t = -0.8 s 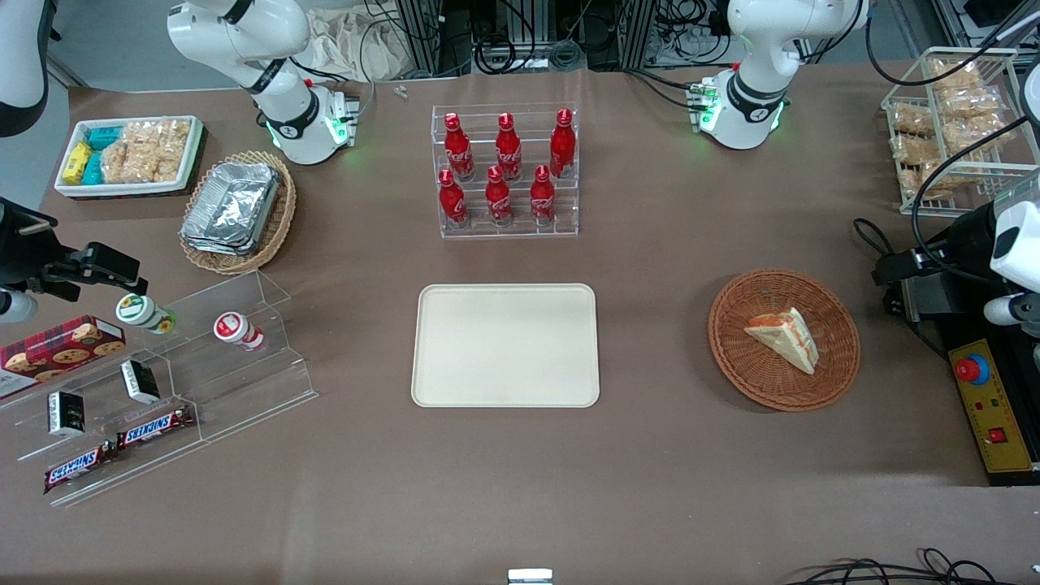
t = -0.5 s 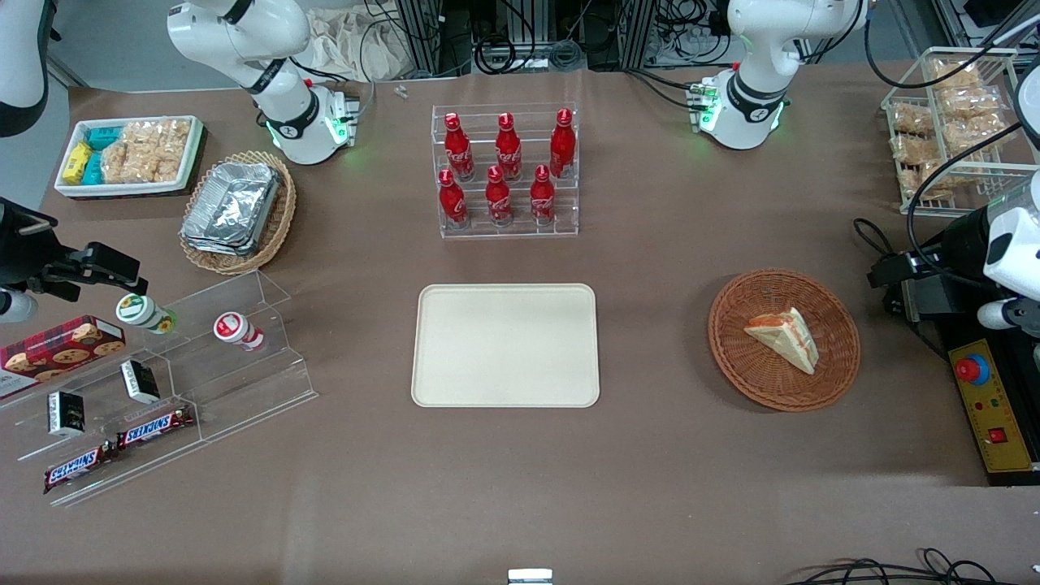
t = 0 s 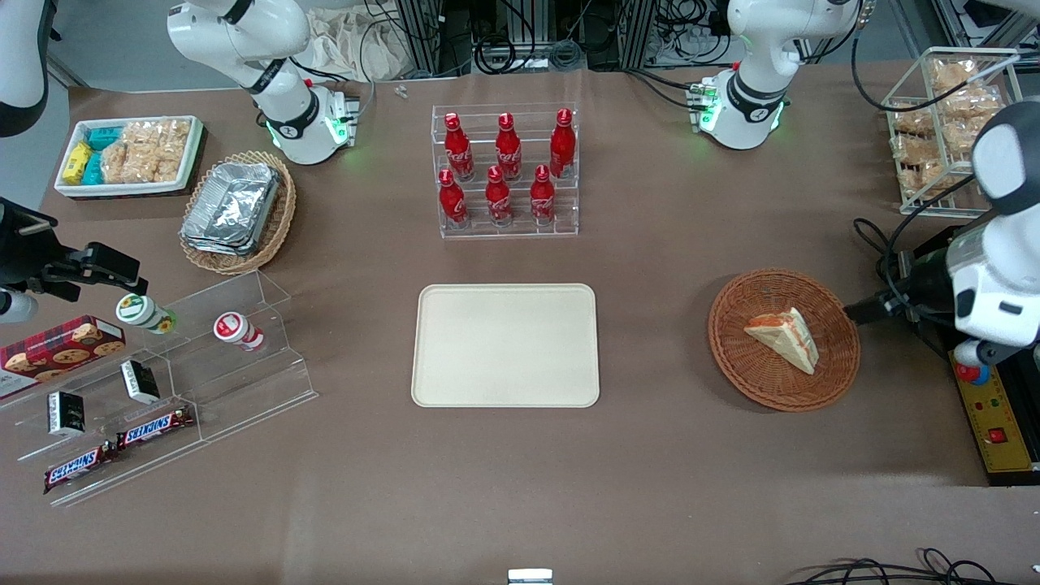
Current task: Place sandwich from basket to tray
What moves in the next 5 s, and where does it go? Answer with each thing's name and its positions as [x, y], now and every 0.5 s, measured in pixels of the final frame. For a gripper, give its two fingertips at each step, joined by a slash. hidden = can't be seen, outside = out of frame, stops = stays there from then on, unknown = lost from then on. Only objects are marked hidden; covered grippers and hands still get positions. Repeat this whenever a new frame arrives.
triangular sandwich: [785, 336] [785, 336] [785, 336] [785, 336] [785, 336] [785, 338] [782, 342] [771, 351] [760, 360] [752, 367] hidden
gripper: [856, 323]/[901, 297] [822, 350]/[852, 312] [795, 357]/[820, 320] [785, 352]/[809, 317] [780, 350]/[804, 316] [783, 345]/[798, 322] [791, 341]/[795, 335] [830, 338]/[836, 332] [865, 336]/[875, 334] [723, 350]/[733, 351] [609, 352]/[617, 353]

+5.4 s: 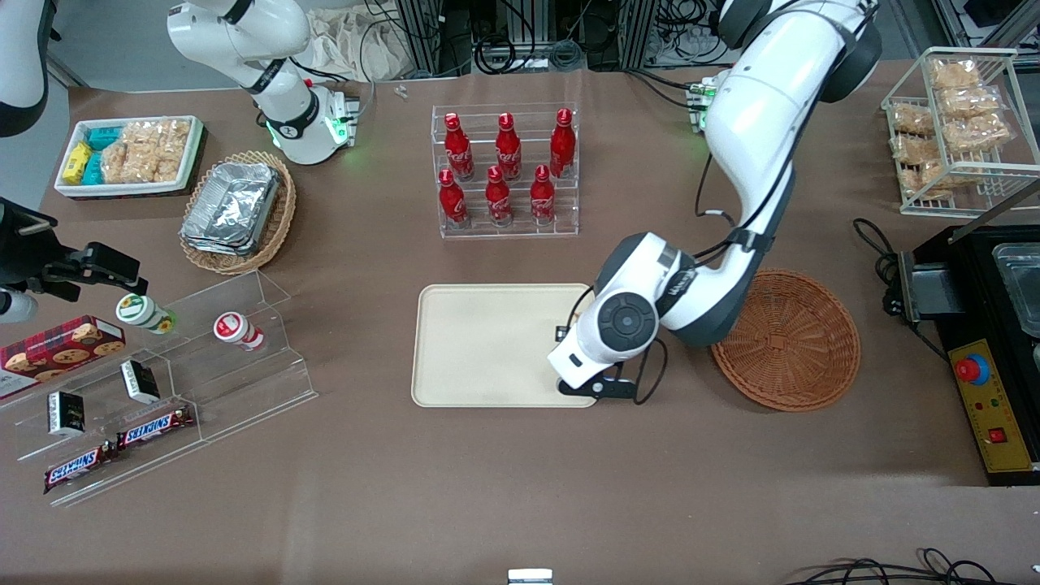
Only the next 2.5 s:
gripper: [581, 345]/[588, 346] [561, 350]/[571, 350] [552, 355]/[587, 355] [584, 377]/[636, 374] [711, 358]/[767, 343] [794, 308]/[856, 296]

